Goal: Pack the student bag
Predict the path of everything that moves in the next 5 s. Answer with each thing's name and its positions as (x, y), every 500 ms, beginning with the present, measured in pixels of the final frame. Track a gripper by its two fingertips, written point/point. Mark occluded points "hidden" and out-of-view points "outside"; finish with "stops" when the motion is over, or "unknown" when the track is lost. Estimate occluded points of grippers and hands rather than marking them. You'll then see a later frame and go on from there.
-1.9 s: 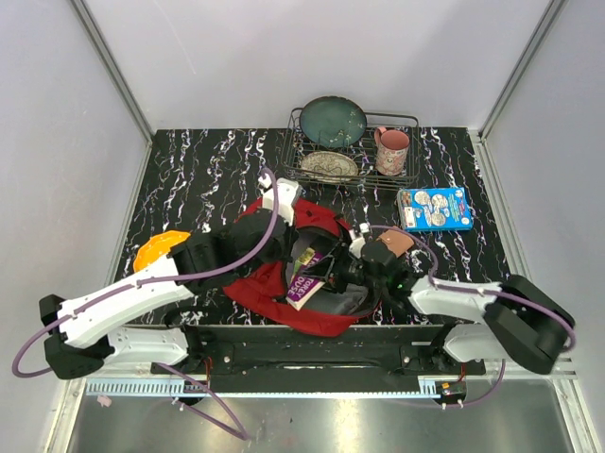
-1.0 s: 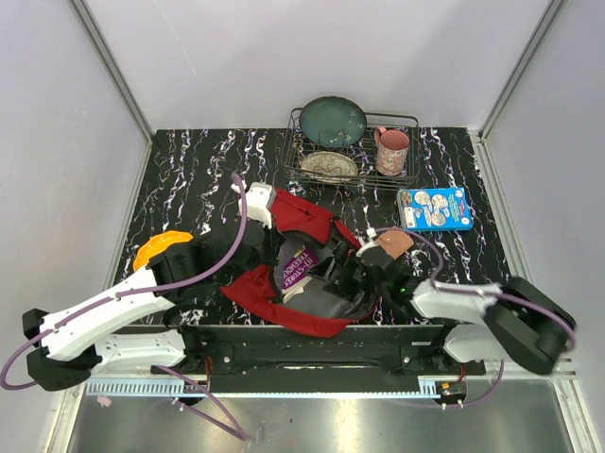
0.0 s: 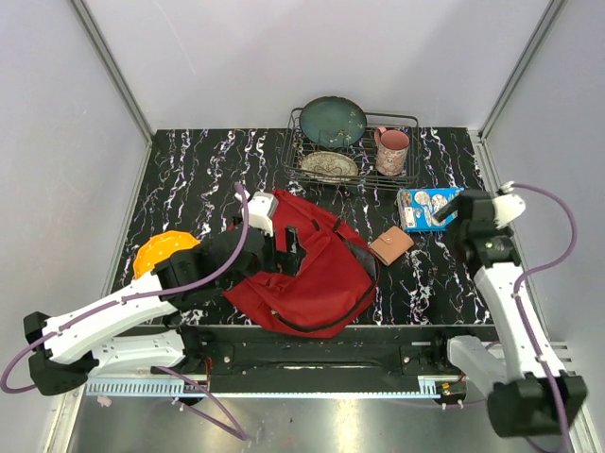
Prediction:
blue book: (435, 209) (435, 209) (435, 209) (424, 211) (405, 211) (399, 213) (392, 211) stops
left gripper: (291, 229)/(291, 272) (295, 236)/(294, 278) (295, 240)/(294, 282) (295, 240)/(294, 282) (299, 240)/(297, 283) (305, 241)/(302, 285) (308, 237)/(306, 282) (326, 202)/(324, 244) (362, 189)/(361, 228) (373, 178)/(372, 216) (374, 175)/(373, 213)
right gripper: (435, 218)/(448, 230) (462, 192)/(472, 213) (464, 182)/(474, 205) (450, 197)/(459, 205) (436, 199)/(445, 208) (432, 201)/(440, 213) (426, 204)/(435, 213) (425, 195)/(438, 210) (432, 190)/(445, 207) (431, 190)/(443, 206) (428, 191)/(438, 205)

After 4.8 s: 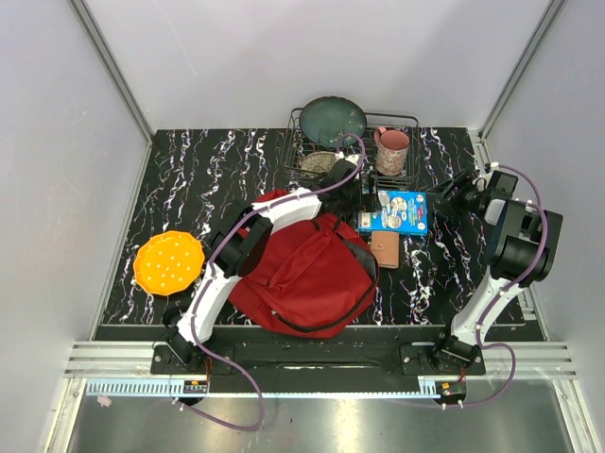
blue book: (392, 211) (394, 210) (395, 208) (397, 202) (388, 199) (358, 222) (354, 217) (349, 213) (344, 223) (340, 232) (327, 237)
left gripper: (373, 175)/(372, 212) (375, 177)/(374, 214) (377, 178)/(376, 216) (369, 179)/(365, 217) (337, 207)/(321, 229) (332, 229)/(319, 242) (324, 229)/(312, 242) (320, 232)/(308, 244) (326, 228)/(316, 239) (322, 231)/(318, 237) (311, 236)/(307, 241)
right gripper: (430, 191)/(441, 207) (425, 191)/(435, 204) (420, 192)/(428, 200) (420, 186)/(427, 193) (416, 184)/(423, 192) (385, 204)/(392, 210) (382, 199)/(388, 206) (377, 196)/(383, 202) (372, 204)/(378, 210) (369, 214)/(376, 220) (369, 225)/(379, 236)

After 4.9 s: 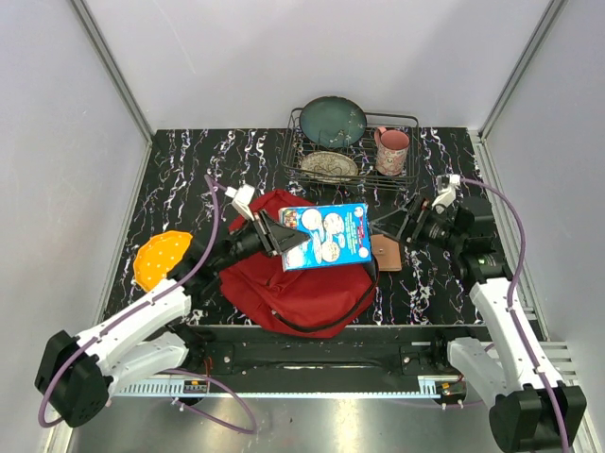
blue book: (325, 237) (336, 240) (345, 244) (376, 248) (433, 251) (449, 258) (444, 260) (432, 258) (406, 249) (371, 257) (363, 261)
left gripper: (310, 236)/(306, 241) (319, 239)/(316, 243) (329, 240)/(325, 244) (326, 242)/(324, 259) (333, 244)/(336, 282) (359, 256)/(365, 285) (363, 263)/(367, 279) (346, 259)/(349, 265) (293, 233)/(292, 238) (281, 227)/(279, 233) (299, 239)/(298, 244)
right gripper: (370, 224)/(380, 235) (363, 234)/(370, 241) (366, 236)/(372, 241) (393, 244)/(398, 252) (442, 254)/(446, 264) (457, 262)/(458, 272) (452, 263)/(454, 273) (442, 259)/(444, 269) (420, 246)/(425, 255) (390, 252)/(397, 259) (382, 255)/(389, 261)

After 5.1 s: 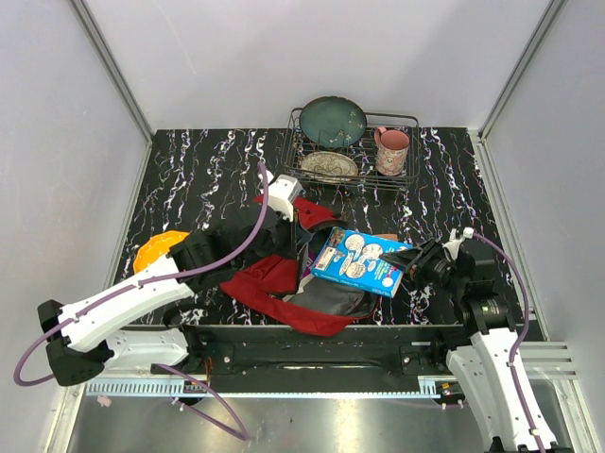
blue book: (361, 261) (357, 262) (346, 262) (301, 259) hidden hidden hidden hidden hidden hidden hidden
left gripper: (304, 242)/(302, 247) (307, 241)/(305, 247) (309, 241)/(307, 246) (309, 241)/(307, 246) (298, 242)/(296, 247) (297, 241)/(295, 248) (302, 229)/(301, 273) (278, 244)/(282, 285) (261, 257)/(266, 290) (260, 261)/(262, 288) (255, 253)/(264, 293)
right gripper: (380, 256)/(387, 261) (376, 255)/(382, 261) (363, 254)/(370, 260) (315, 252)/(321, 259) (304, 245)/(309, 254) (309, 247)/(321, 264) (379, 263)/(393, 285) (357, 264)/(355, 294) (321, 268)/(309, 306) (297, 281)/(292, 319) (286, 287)/(285, 323)

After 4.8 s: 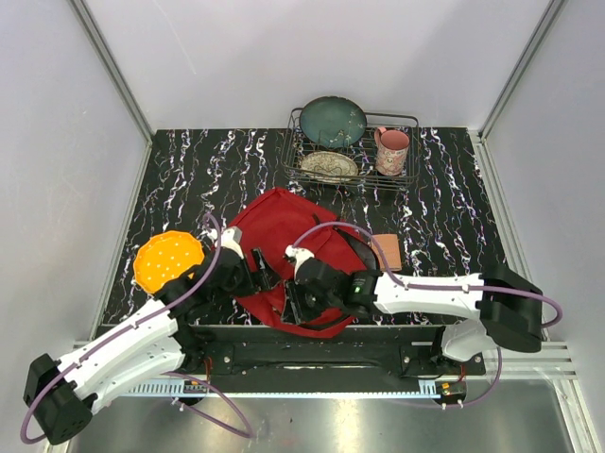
left gripper: (257, 250)/(265, 290) (251, 258)/(263, 298) (232, 266)/(250, 302) (233, 273)/(252, 305) (254, 300)/(251, 305) stops
right gripper: (287, 284)/(285, 321) (284, 293)/(285, 327) (281, 305)/(281, 338) (271, 321)/(282, 353) (276, 323)/(285, 352) (283, 325)/(290, 350) (284, 324)/(290, 348) (278, 326)/(287, 349) (273, 327)/(283, 348) (279, 330)/(285, 342) (296, 346)/(302, 352)

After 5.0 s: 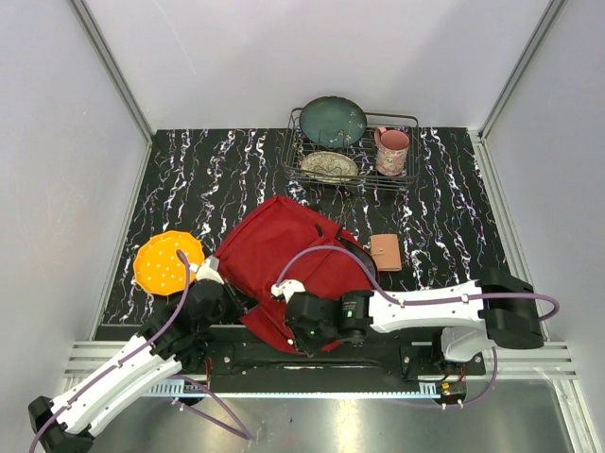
red backpack: (297, 274) (295, 271) (287, 258) (285, 255) stops
left gripper: (258, 302)/(254, 306) (251, 294)/(248, 298) (237, 270)/(238, 281) (230, 265)/(245, 293) (238, 271)/(256, 309) (246, 283)/(257, 308) (261, 299)/(258, 305) (263, 299)/(260, 304) (264, 299)/(260, 304) (262, 299)/(258, 304) (257, 300)/(253, 305)
right gripper: (296, 346)/(302, 352) (315, 345)/(320, 351) (300, 329)/(306, 335) (291, 318)/(299, 326) (287, 313)/(296, 323) (286, 313)/(296, 325) (285, 312)/(295, 329) (287, 317)/(295, 329) (288, 319)/(295, 329) (291, 318)/(298, 326) (307, 324)/(314, 329)

